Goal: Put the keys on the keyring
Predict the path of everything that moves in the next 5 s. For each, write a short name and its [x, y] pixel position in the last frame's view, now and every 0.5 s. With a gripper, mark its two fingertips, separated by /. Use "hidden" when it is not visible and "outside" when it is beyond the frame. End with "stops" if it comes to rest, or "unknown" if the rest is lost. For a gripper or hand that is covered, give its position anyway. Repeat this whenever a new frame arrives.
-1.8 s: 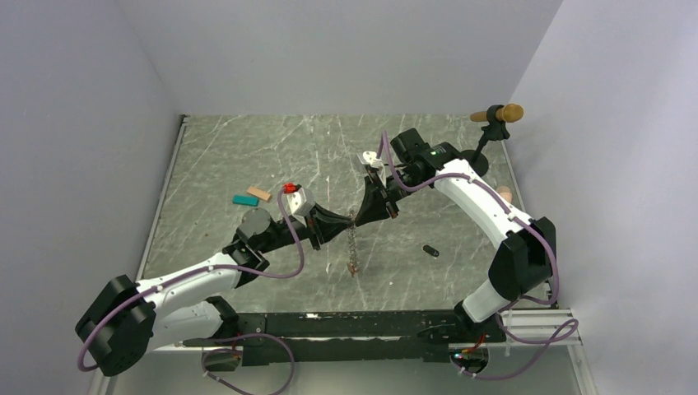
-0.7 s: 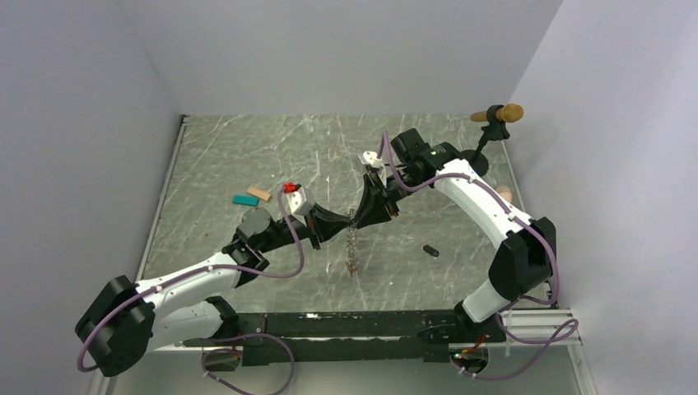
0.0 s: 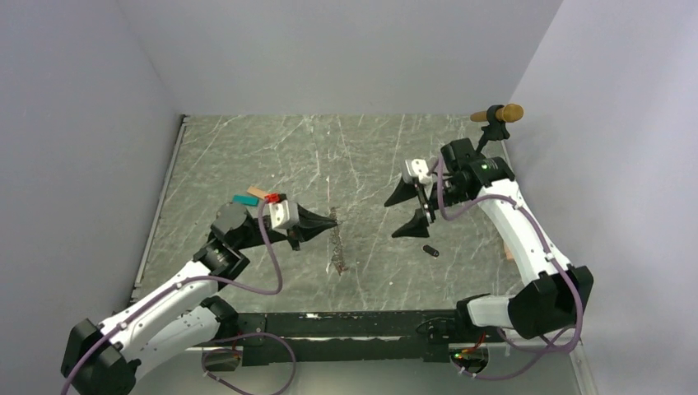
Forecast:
large metal keyring with keys: [336, 241] [337, 268] [339, 254] [338, 240] [344, 241] [345, 242] [342, 242] [340, 251] [345, 258] [341, 267] [340, 257]
robot's left gripper: [337, 222]/[337, 222] [333, 246]/[333, 246] [340, 237]/[340, 237] [343, 223]/[343, 223] [344, 221]/[344, 221] [342, 220]/[342, 220] [345, 222]/[345, 222] [346, 227]/[346, 227] [344, 237]/[344, 237] [339, 249]/[339, 249] [339, 249]/[339, 249]
robot's right gripper: [391, 235]/[384, 206] [393, 249]/[384, 220] [385, 247]/[375, 222] [361, 236]/[352, 223] [357, 236]/[349, 225] [357, 231]/[350, 219] [353, 233]/[348, 224] [349, 230]/[349, 230] [356, 244]/[348, 233] [364, 240]/[355, 226] [369, 240]/[362, 224]

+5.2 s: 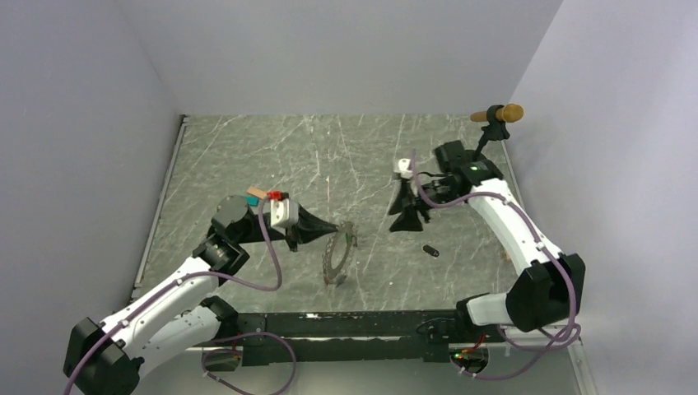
large metal keyring with keys: [339, 252] [321, 247] [321, 242] [322, 247] [318, 248] [324, 255] [326, 257] [323, 258] stops
robot's left gripper: [337, 228]/[337, 228] [325, 223]/[325, 223] [319, 229]/[319, 229] stops
robot's right gripper: [390, 229]/[389, 214] [426, 248]/[431, 231] [426, 246]/[426, 228] [425, 245]/[424, 232] [423, 250]/[422, 240] stops

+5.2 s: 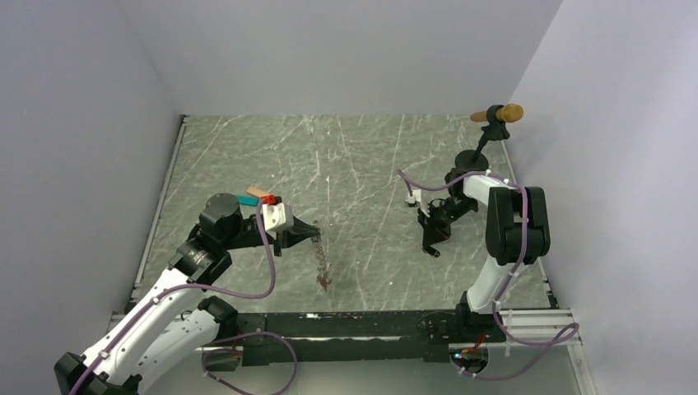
large metal keyring with keys: [321, 255] [323, 247] [324, 244] [339, 227] [343, 226] [353, 230] [350, 227] [353, 228] [353, 228] [338, 226] [341, 219]
key with black tag: [431, 250] [427, 240] [407, 206] [379, 211] [378, 225] [371, 216] [365, 213] [363, 212] [360, 211] [356, 212] [352, 211]
robot's left gripper: [319, 231]/[319, 231] [319, 231]/[319, 231] [325, 220]/[325, 220] [339, 210]/[339, 210] [343, 208]/[343, 208] [350, 205]/[350, 205] [352, 203]/[352, 203] [352, 203]/[352, 203] [350, 201]/[350, 201] [337, 203]/[337, 203] [336, 196]/[336, 196]
robot's right gripper: [424, 246]/[424, 245] [422, 235]/[422, 235] [402, 204]/[402, 204] [382, 213]/[382, 213] [379, 217]/[379, 217] [370, 209]/[370, 209] [363, 205]/[363, 205] [363, 205]/[363, 205] [361, 202]/[361, 202] [356, 202]/[356, 202] [351, 201]/[351, 201]

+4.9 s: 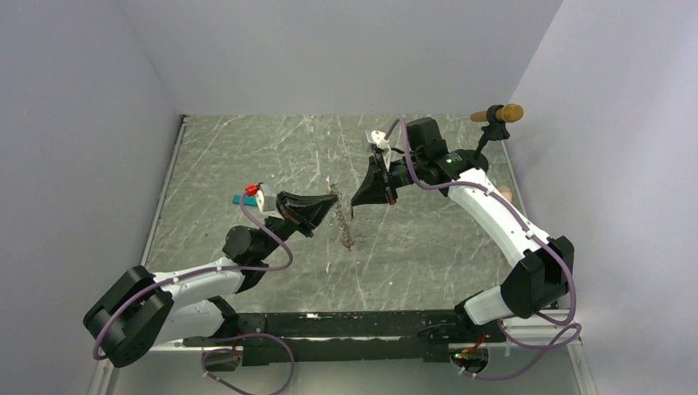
large metal keyring with keys: [341, 218] [340, 225] [337, 224] [347, 230] [338, 227] [342, 230] [349, 233] [348, 230] [342, 233] [343, 236] [346, 237]
robot's left gripper: [336, 196]/[336, 196] [340, 202]/[340, 202] [337, 203]/[337, 203] [341, 205]/[341, 205] [341, 205]/[341, 205] [341, 206]/[341, 206] [343, 207]/[343, 207] stops

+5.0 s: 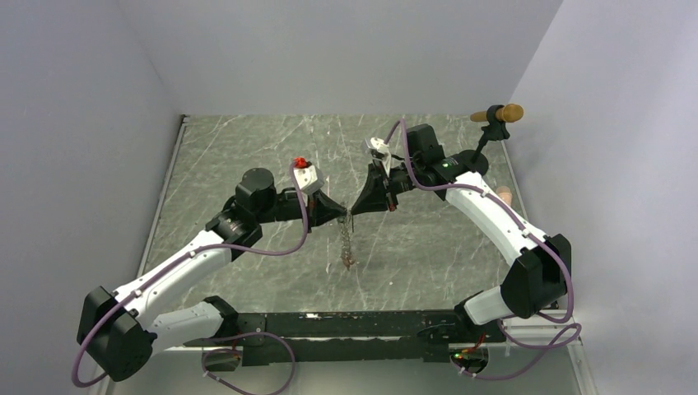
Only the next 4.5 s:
key with black tag: [352, 223] [353, 224] [350, 224] [347, 224] [346, 224] [343, 222] [334, 220] [342, 226] [348, 225] [348, 224]

